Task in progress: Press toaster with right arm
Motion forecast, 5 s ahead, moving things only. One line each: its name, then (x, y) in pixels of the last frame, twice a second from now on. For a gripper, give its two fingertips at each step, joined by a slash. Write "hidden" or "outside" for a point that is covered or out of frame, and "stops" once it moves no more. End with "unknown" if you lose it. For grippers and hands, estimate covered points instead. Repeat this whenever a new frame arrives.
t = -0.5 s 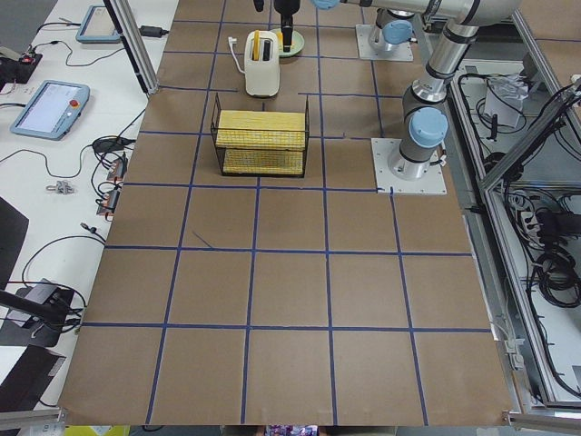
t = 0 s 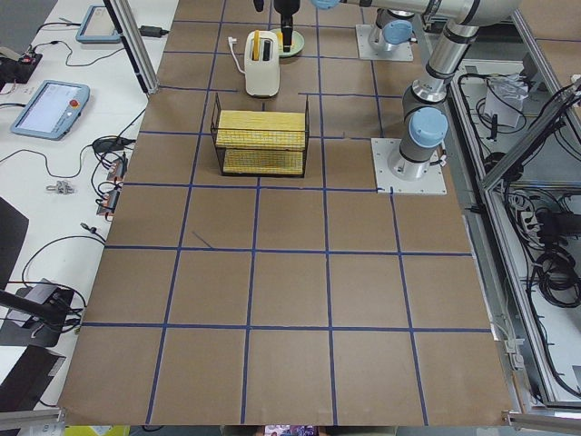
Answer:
left gripper: outside outside outside outside (266, 27)/(269, 27) (265, 34)/(268, 34) (264, 36)/(267, 36) (266, 24)/(268, 24) (267, 12)/(269, 12) outside outside

